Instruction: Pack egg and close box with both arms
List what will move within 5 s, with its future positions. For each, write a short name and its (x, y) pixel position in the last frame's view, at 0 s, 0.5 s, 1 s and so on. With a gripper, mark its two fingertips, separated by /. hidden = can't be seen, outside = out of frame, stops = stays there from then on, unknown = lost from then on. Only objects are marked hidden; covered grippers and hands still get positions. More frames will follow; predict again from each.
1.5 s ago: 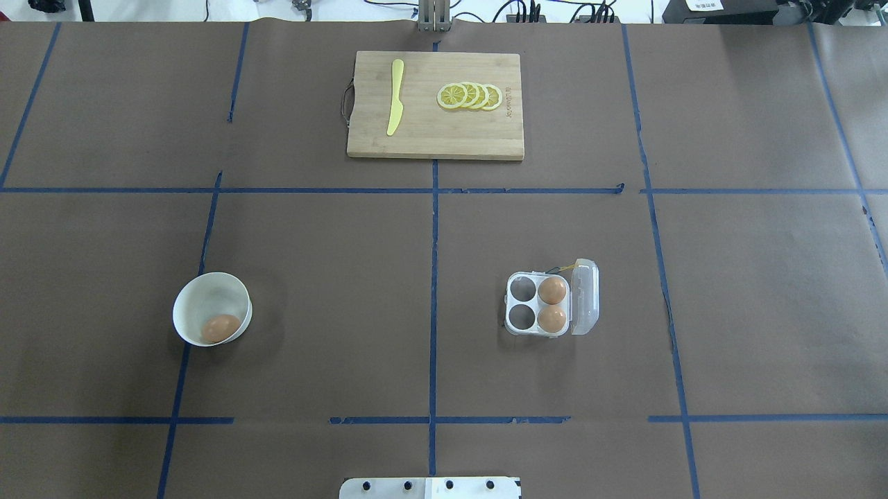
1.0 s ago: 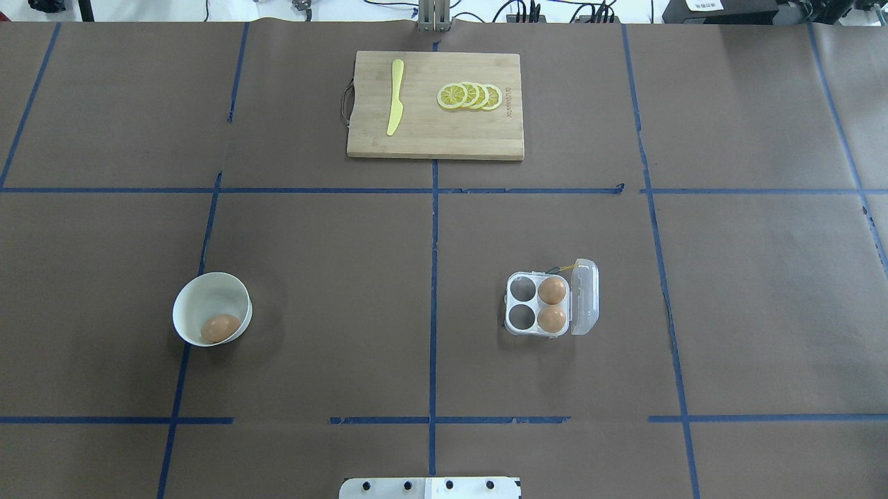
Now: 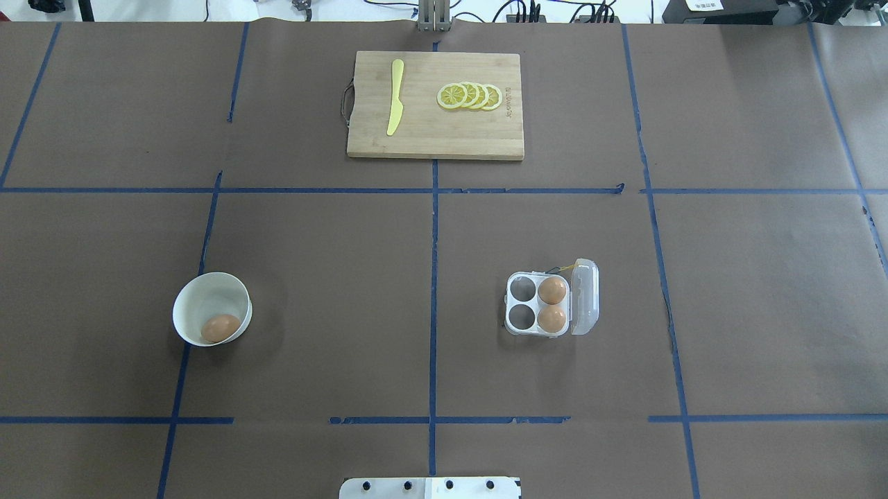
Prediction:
robot's left gripper: outside outside outside/(2, 219) (98, 223)/(119, 263) (193, 270)/(205, 313) (205, 300)/(214, 340) (208, 305)/(215, 338) (209, 306)/(216, 336) (211, 306)/(217, 337) (215, 309)/(221, 338) (217, 314)/(223, 343)

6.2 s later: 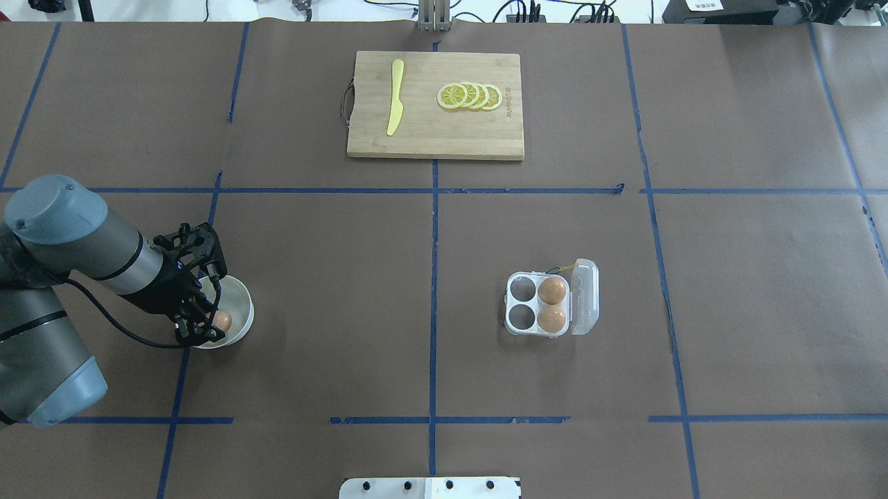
brown egg: (216, 323) (262, 304) (308, 286) (388, 290) (488, 310) (520, 314) stops
robot's left gripper: (215, 315)/(220, 337) (213, 292)/(220, 314) (268, 276)/(283, 294) (388, 288)/(411, 300) (479, 305)/(506, 310) (508, 310)/(535, 312) (514, 312)/(542, 312) (512, 311)/(540, 310) (497, 310)/(551, 307) (493, 297)/(549, 292) (427, 273)/(484, 267)
robot's right gripper: outside outside outside outside outside outside outside outside outside outside (768, 252)/(815, 251)

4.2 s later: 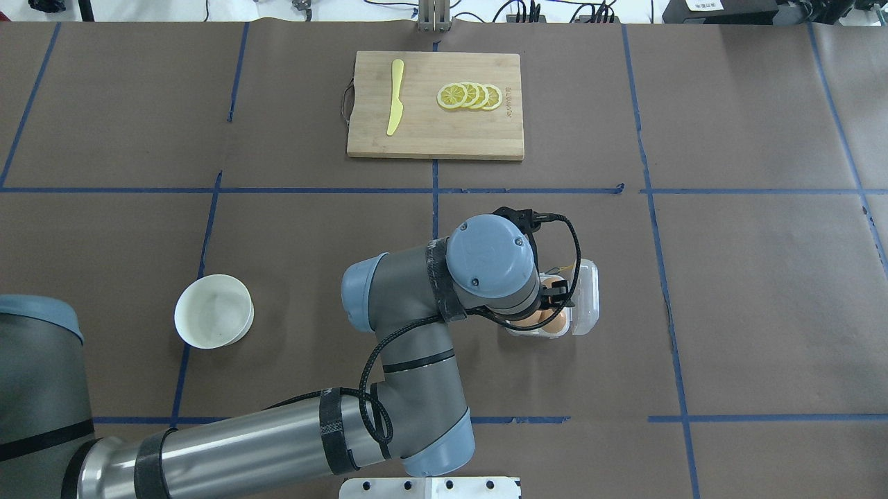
robot's left gripper: (497, 308)/(552, 304) (465, 284)/(522, 278) (397, 263)/(454, 258) (365, 252)/(421, 248) (308, 228)/(364, 221) (197, 219)/(253, 222) (40, 202)/(100, 218) outside outside outside outside
robot's right gripper: outside (840, 250)/(886, 247) (680, 264)/(728, 268) (532, 270)/(583, 282) (497, 246)/(554, 266) (608, 183)/(665, 214) (778, 183)/(837, 202) outside outside outside outside

